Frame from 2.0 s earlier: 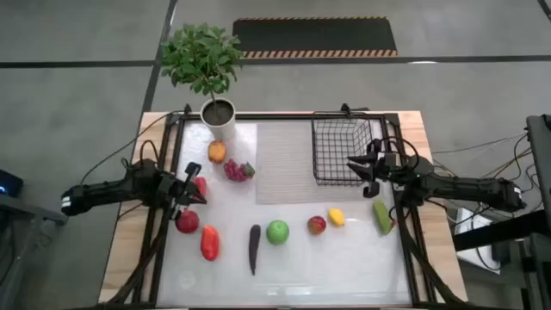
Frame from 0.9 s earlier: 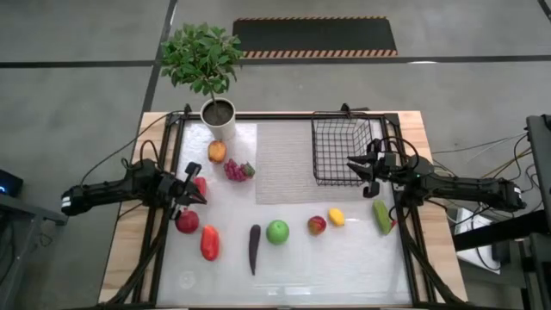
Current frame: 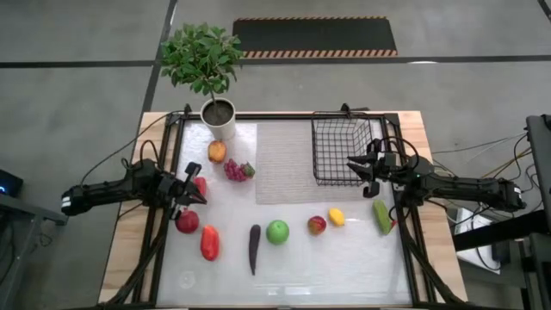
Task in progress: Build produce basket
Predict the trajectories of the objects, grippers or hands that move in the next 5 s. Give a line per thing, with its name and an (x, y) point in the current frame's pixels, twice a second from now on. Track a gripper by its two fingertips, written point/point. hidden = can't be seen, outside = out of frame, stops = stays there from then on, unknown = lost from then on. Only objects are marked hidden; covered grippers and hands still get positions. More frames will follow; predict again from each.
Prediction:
robot's left gripper: (209, 204)/(209, 204) (205, 202)/(205, 202) (183, 196)/(183, 196) (183, 184)/(183, 184) (175, 182)/(175, 182) stops
robot's right gripper: (341, 166)/(342, 161) (341, 165)/(341, 163) (341, 160)/(341, 158) (338, 166)/(338, 164) (328, 192)/(328, 190) (320, 224)/(320, 222) (323, 231)/(323, 229) (325, 234)/(324, 221) (323, 230)/(318, 213) (321, 232)/(314, 215) (321, 235)/(314, 219)

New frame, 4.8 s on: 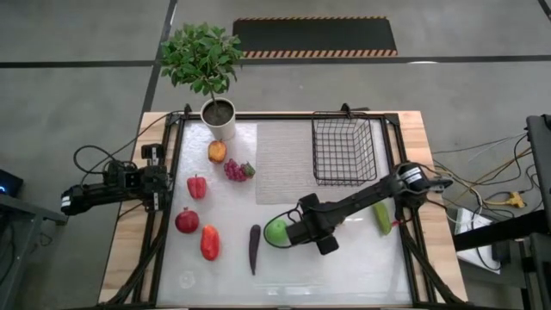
red-yellow apple: hidden hidden hidden hidden hidden (322, 130) (330, 126) hidden hidden hidden (334, 138)
robot's right gripper: (320, 233)/(313, 216) (321, 234)/(314, 220) (314, 233)/(310, 218) (271, 210)/(274, 193) (295, 148)/(306, 139) (318, 132)/(331, 128) (326, 133)/(338, 131) (326, 138)/(338, 136) (324, 139)/(338, 137) (324, 137)/(340, 134) (317, 151)/(330, 141)

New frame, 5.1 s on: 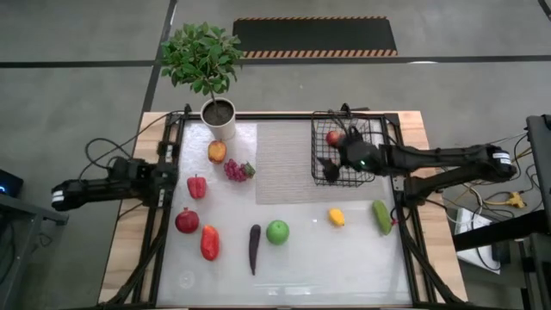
long purple eggplant: (254, 247) (254, 247) (254, 247) (254, 247) (254, 247) (254, 247) (254, 247) (254, 247) (254, 247) (254, 242) (263, 215)
robot's left gripper: (187, 177)/(187, 177) (212, 164)/(212, 164) (252, 175)/(252, 175) (271, 197)/(271, 197) (264, 227)/(264, 227) (251, 251)/(251, 251) (248, 242)/(255, 246) (247, 242)/(259, 249) (249, 241)/(260, 247) (252, 242)/(257, 244) (249, 217)/(254, 221)
robot's right gripper: (317, 159)/(328, 146) (321, 199)/(324, 178) (324, 217)/(321, 196) (325, 218)/(321, 197) (325, 206)/(321, 185) stops

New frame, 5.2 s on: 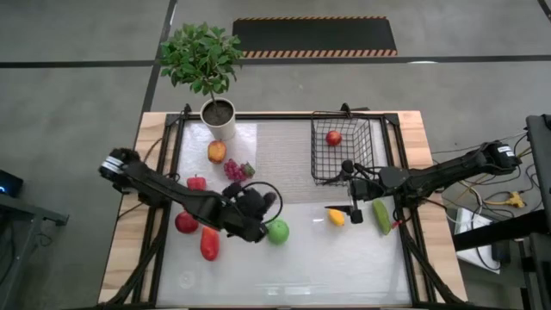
long purple eggplant: (266, 205) (295, 197) (300, 187) (301, 187) (303, 184) (314, 168) (327, 143) (327, 132) (325, 134) stops
robot's left gripper: (263, 205)/(266, 211) (292, 193)/(292, 201) (298, 184)/(300, 191) (299, 183)/(301, 190) (299, 178)/(301, 195) (291, 174)/(292, 193) (277, 168)/(280, 187) (264, 161)/(269, 180) (256, 159)/(261, 178) stops
robot's right gripper: (324, 206)/(321, 185) (320, 203)/(316, 181) (304, 199)/(302, 176) (297, 193)/(297, 179) (298, 191)/(297, 181) (310, 168)/(313, 160) (321, 138)/(327, 131) (319, 124)/(325, 120) stops

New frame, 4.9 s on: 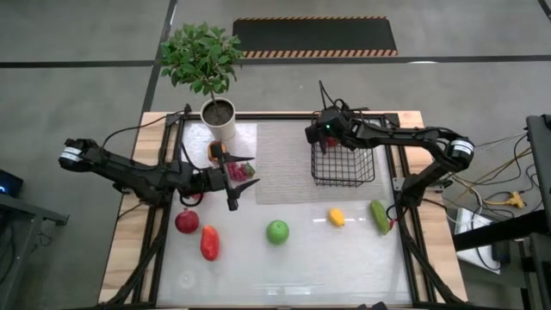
robot's left gripper: (255, 158)/(260, 177) (255, 160)/(259, 178) (236, 174)/(239, 190) (235, 175)/(238, 191) (235, 175)/(238, 191) (221, 166)/(232, 176) (196, 183)/(210, 187) (191, 186)/(206, 188) stops
robot's right gripper: (316, 122)/(325, 118) (316, 120)/(328, 115) (308, 145)/(317, 136) (295, 178)/(300, 165) (293, 181)/(298, 169) (298, 183)/(302, 170) (299, 184)/(301, 170) (303, 186)/(305, 173) stops

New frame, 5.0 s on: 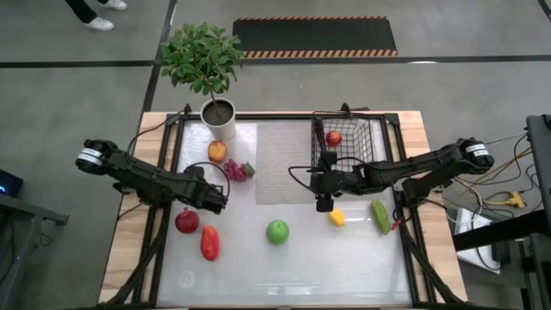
red bell pepper: hidden hidden hidden (197, 187) (197, 187) (198, 186) (201, 187) (213, 186) (230, 185) (251, 190) (271, 207)
robot's left gripper: (191, 190)/(207, 191) (190, 191)/(212, 193) (185, 189)/(207, 191) (182, 188)/(203, 190) (184, 187)/(205, 188) (184, 185)/(205, 186) (189, 186)/(209, 186) (192, 186)/(206, 186) (209, 174)/(222, 179) (248, 185)/(256, 198) (270, 198)/(273, 214)
robot's right gripper: (306, 186)/(307, 173) (306, 185)/(307, 173) (305, 185)/(306, 173) (305, 185)/(307, 173) (305, 185)/(307, 173) (305, 185)/(307, 173) (306, 186)/(307, 173) (306, 186)/(307, 173) (300, 190)/(301, 177) (291, 194)/(294, 172) (289, 210)/(285, 186)

